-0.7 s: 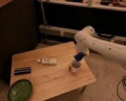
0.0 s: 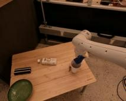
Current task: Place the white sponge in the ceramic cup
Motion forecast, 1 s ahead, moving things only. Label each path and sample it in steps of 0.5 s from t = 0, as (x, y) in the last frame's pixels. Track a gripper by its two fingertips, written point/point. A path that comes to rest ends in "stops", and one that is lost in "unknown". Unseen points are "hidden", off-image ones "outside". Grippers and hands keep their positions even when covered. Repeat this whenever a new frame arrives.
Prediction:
dark blue sponge: (79, 59) (77, 61) (75, 63)
robot's right gripper: (79, 57)/(77, 57) (82, 59)/(71, 58) (84, 59)/(70, 59)

